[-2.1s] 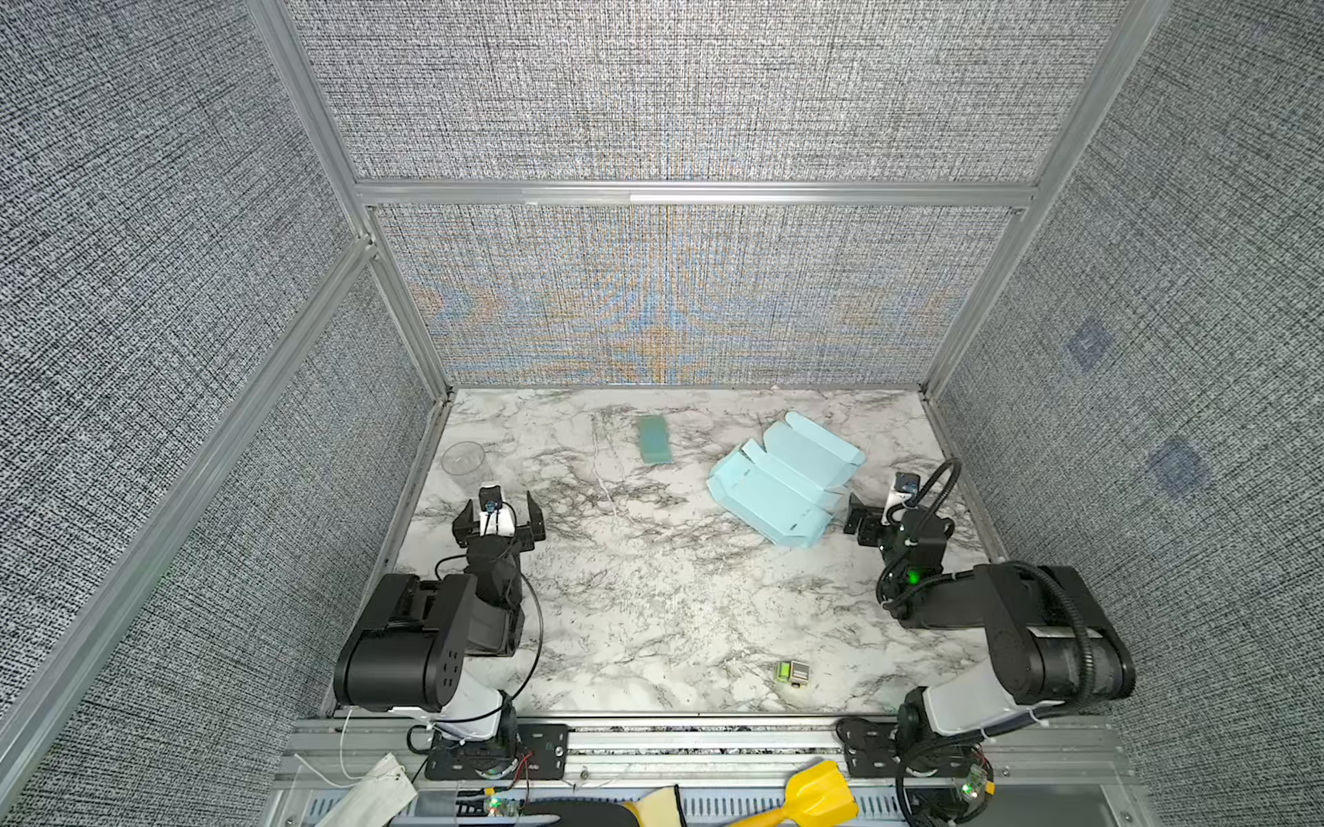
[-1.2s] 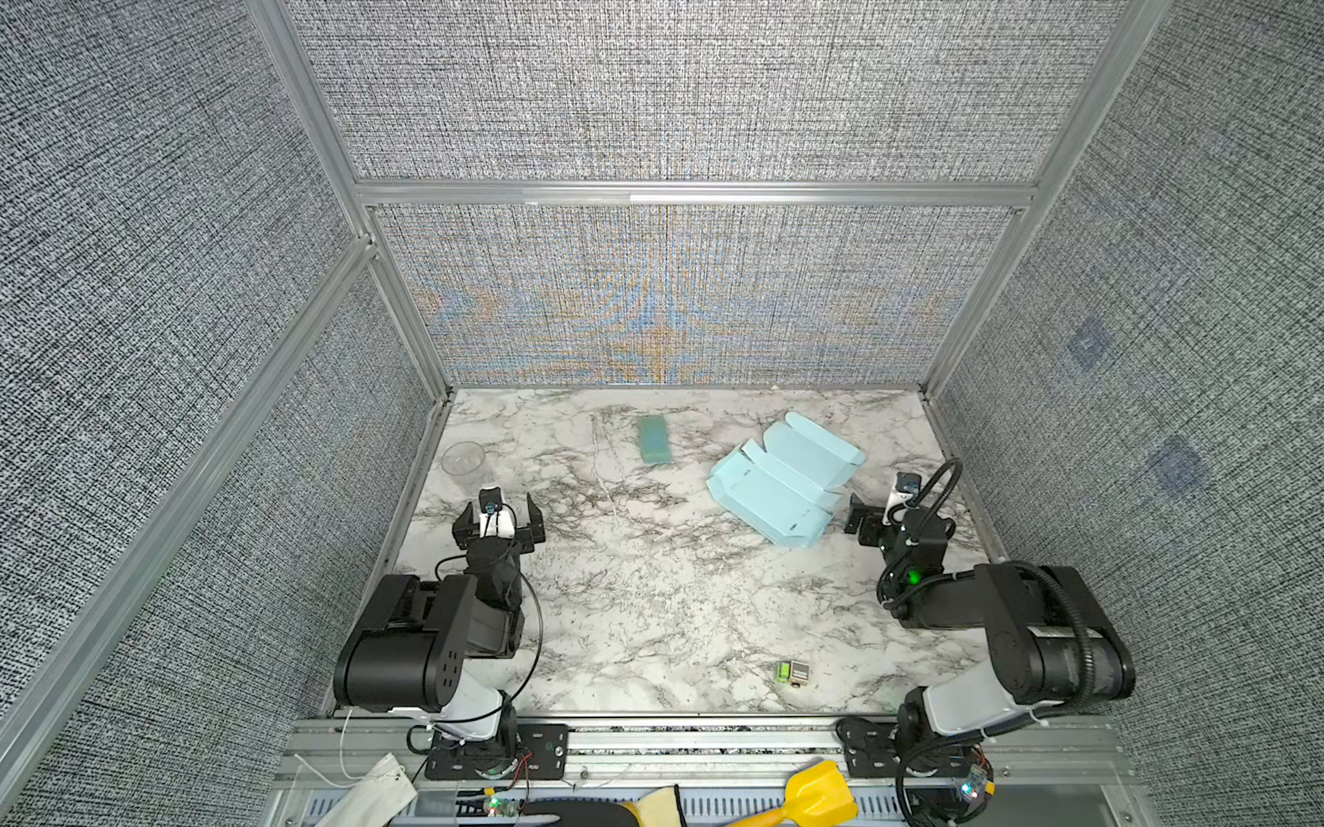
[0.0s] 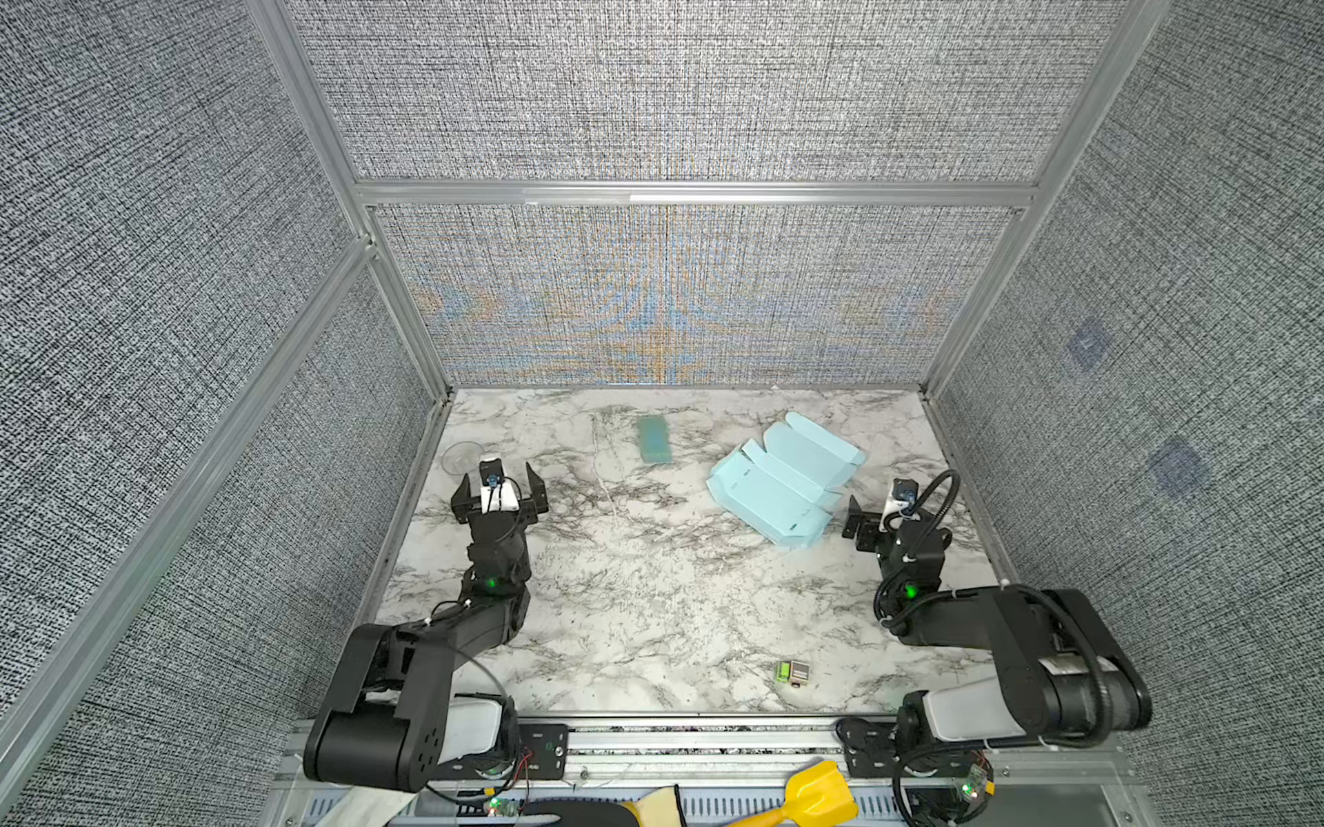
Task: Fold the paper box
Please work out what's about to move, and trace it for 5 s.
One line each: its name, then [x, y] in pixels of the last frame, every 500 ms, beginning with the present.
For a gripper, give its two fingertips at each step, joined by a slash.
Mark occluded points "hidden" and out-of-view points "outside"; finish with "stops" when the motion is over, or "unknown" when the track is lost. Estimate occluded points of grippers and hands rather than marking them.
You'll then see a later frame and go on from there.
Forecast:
robot's left gripper: [468, 477]/[525, 466] [495, 424]/[548, 415] [584, 430]/[630, 441] [598, 438]/[643, 454] [603, 443]/[648, 459] [622, 472]/[656, 468] [671, 508]/[696, 495] [703, 523]/[722, 507] [713, 528]/[729, 512] [721, 513]/[729, 505] [725, 509]/[726, 508]
robot's right gripper: [853, 498]/[907, 503] [893, 426]/[951, 445] [844, 483]/[885, 500] [821, 501]/[849, 515] [820, 522]/[831, 528] [812, 536]/[813, 537] [812, 527]/[812, 528] [790, 531]/[790, 531] stops

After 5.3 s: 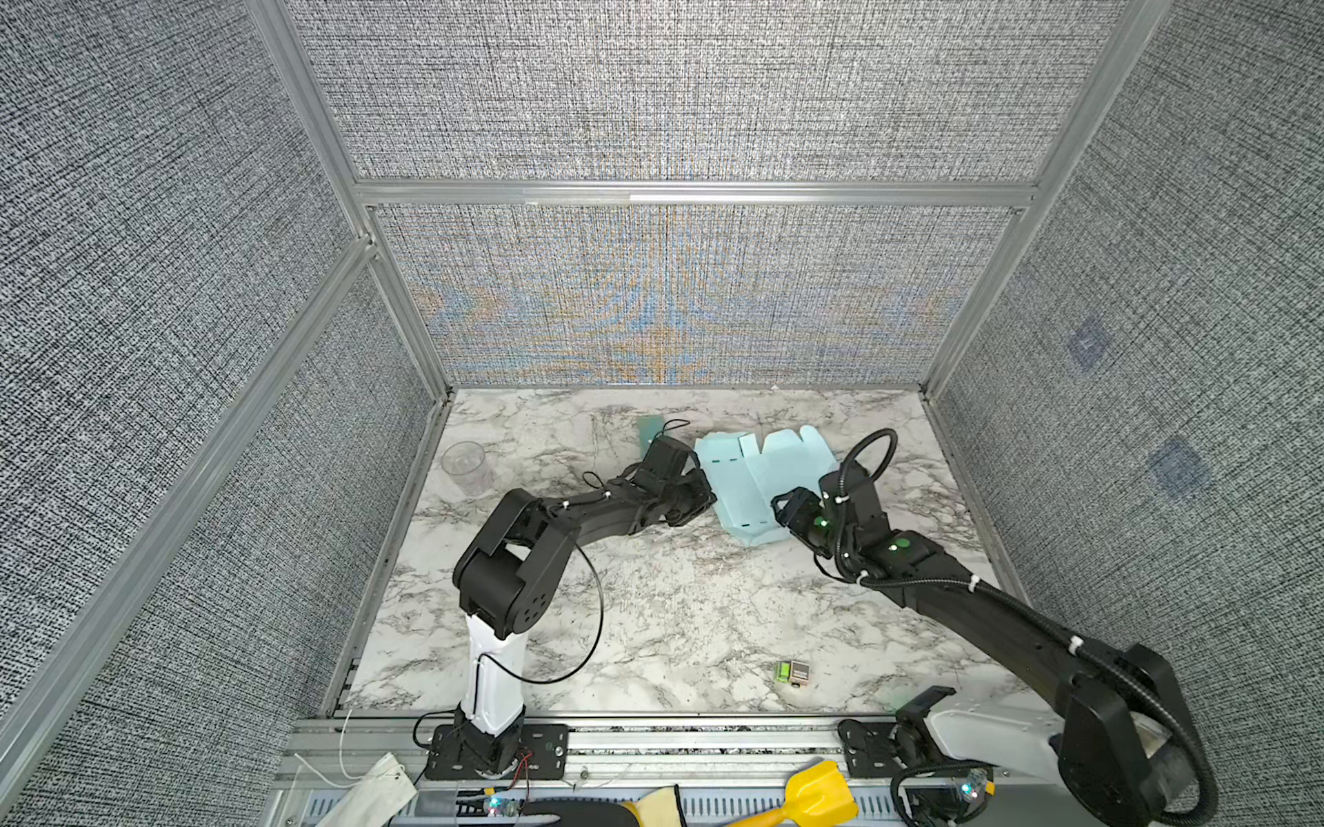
light blue paper box: [768, 484] [726, 498] [697, 512] [678, 516] [674, 517] [676, 518] [677, 522] [680, 527] [684, 526] stops
robot's left gripper: [714, 498]/[715, 498] [657, 501]/[659, 501] [627, 513]/[628, 513] [610, 503]/[612, 503] [610, 499]/[612, 499] [607, 483]/[608, 483] [628, 492]/[629, 493] [634, 472]/[635, 473] [637, 471]/[638, 472] [646, 472]/[647, 473] [656, 476]/[657, 478]
robot's right gripper: [775, 500]/[795, 517] [778, 467]/[806, 476] [769, 494]/[796, 501] [749, 527]/[774, 534] [745, 546]/[754, 550] [741, 549]/[751, 554] [738, 488]/[759, 490] [731, 461]/[745, 460] [726, 462]/[738, 461] [722, 467]/[729, 467] [717, 474]/[722, 474]

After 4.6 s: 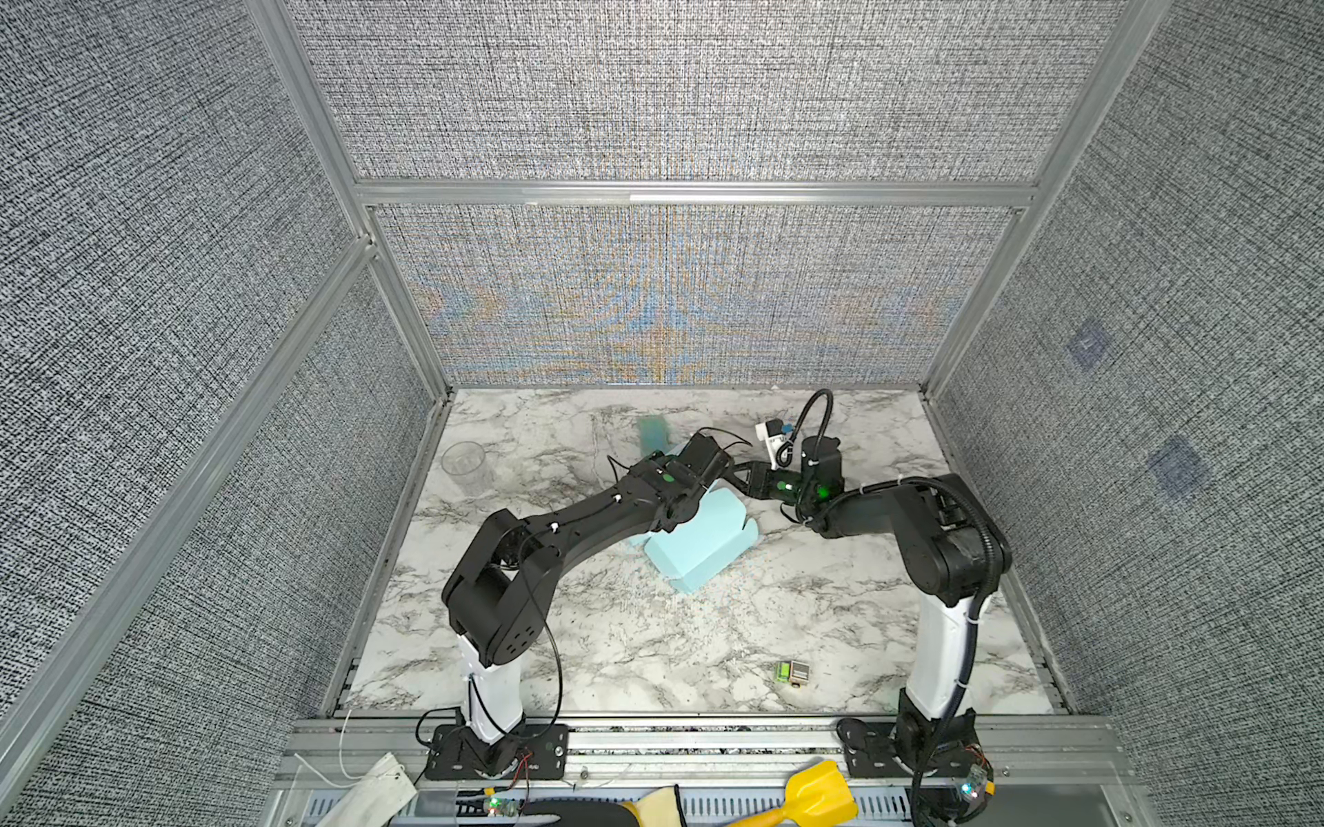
robot's right gripper: [721, 470]/[727, 471] [717, 473]/[722, 474] [737, 474]/[744, 473] [742, 468]/[749, 468] [742, 466]/[749, 465] [743, 479]/[754, 473] [730, 468]/[746, 460] [719, 462]/[733, 456] stops

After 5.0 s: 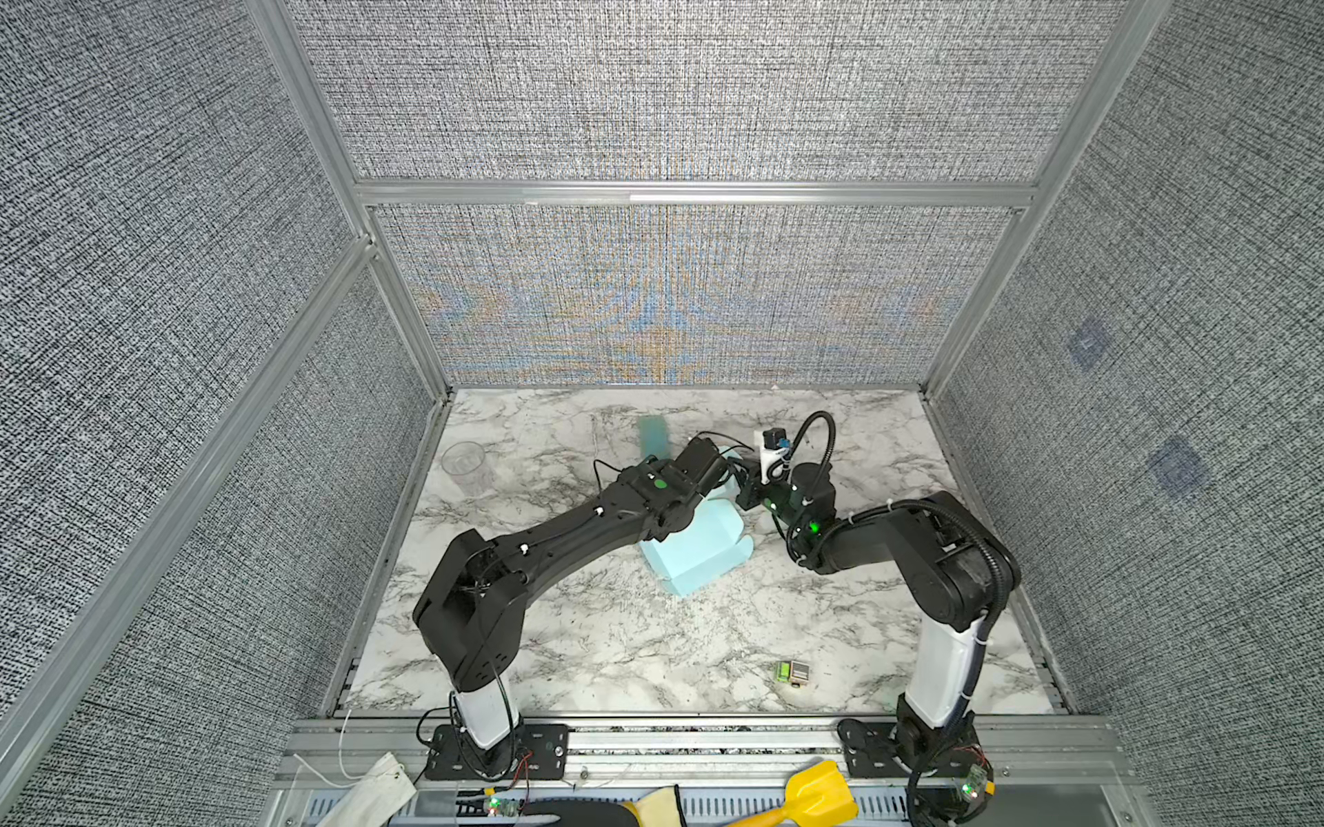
robot's left gripper: [639, 470]/[659, 492] [640, 476]/[647, 484] stops
robot's right gripper: [730, 458]/[730, 458] [729, 459]/[730, 459] [729, 459]/[730, 459] [743, 457]/[751, 454] [743, 461]/[751, 459] [721, 469]/[729, 467] [714, 476]/[721, 474] [710, 479]/[717, 475] [740, 474]/[747, 472] [731, 459]/[738, 460] [708, 456]/[715, 458]

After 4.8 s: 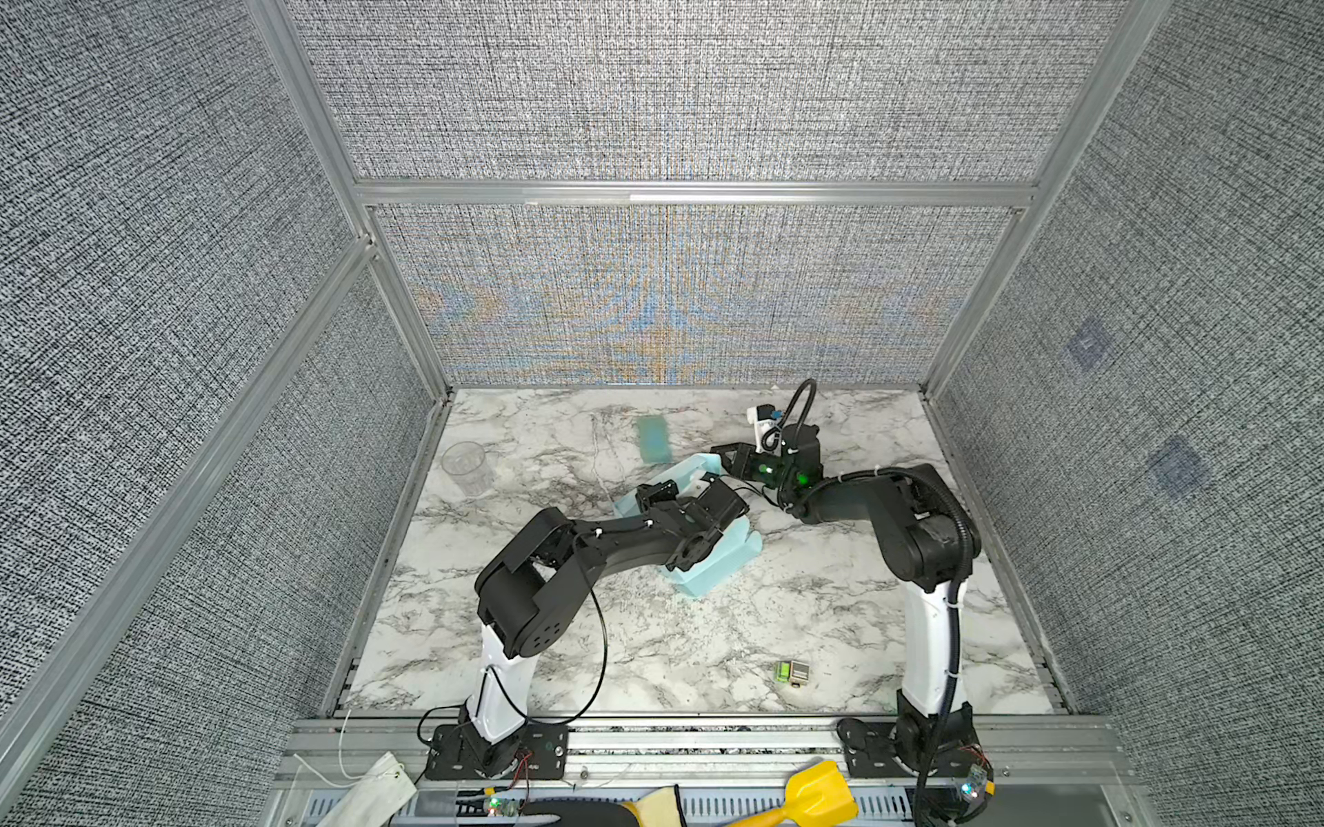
light blue paper box: [691, 523] [691, 523] [691, 527] [691, 527] [691, 528] [693, 533] [700, 538] [706, 542] [715, 540] stops
robot's left gripper: [640, 487]/[641, 488] [640, 487]/[641, 489] [639, 491]/[639, 492] [639, 491]/[640, 492] [639, 491]/[640, 492] [639, 495]/[640, 496] [655, 475]/[667, 490] [647, 445]/[678, 458] [592, 489]/[623, 491] [599, 521]/[628, 521] [603, 525]/[630, 524]
robot's right gripper: [712, 449]/[719, 450] [709, 468]/[716, 470] [708, 474]/[717, 472] [705, 482]/[714, 477] [695, 479]/[703, 473] [700, 476]/[703, 474] [709, 472]/[710, 472] [723, 477]/[724, 477] [742, 477]/[743, 477] stops

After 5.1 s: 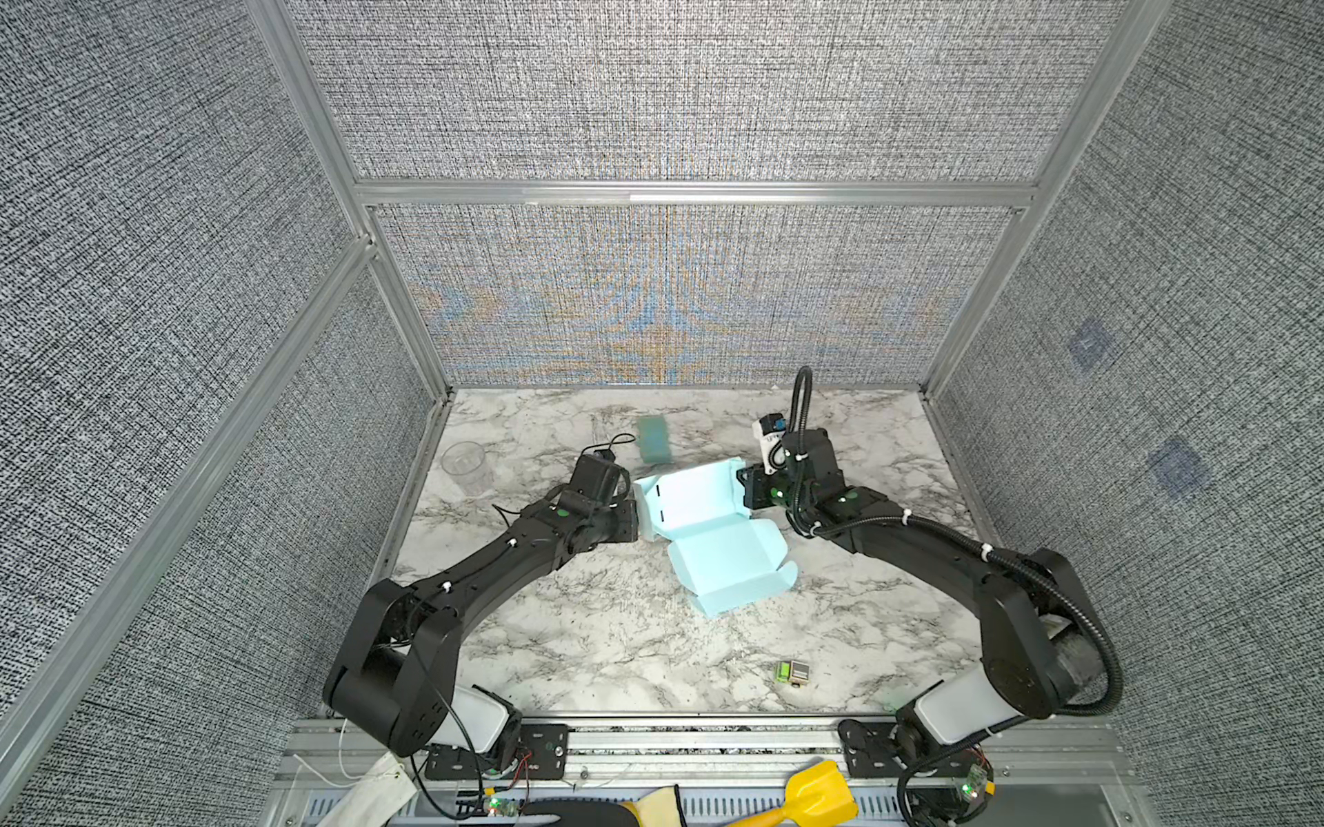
light blue paper box: [716, 535] [717, 537] [715, 538] [714, 538] [712, 538] [703, 538] [692, 540] [685, 542] [685, 551] [681, 554] [676, 558]
robot's left gripper: [611, 520]/[638, 519] [629, 510]/[654, 511] [636, 517]/[659, 519] [649, 513]/[668, 515] [655, 508]/[672, 511] [642, 505]/[656, 506] [631, 507]/[643, 507] [627, 505]/[630, 505] [628, 509]/[631, 509] stops
robot's right gripper: [739, 473]/[740, 473] [734, 477]/[735, 477] [732, 479]/[734, 479] [730, 479]/[731, 479] [727, 479]/[728, 479] [724, 476]/[725, 476] [719, 475]/[720, 475] [719, 477]/[720, 477] [719, 481]/[721, 481] [714, 490]/[715, 489] [710, 498]/[719, 496]

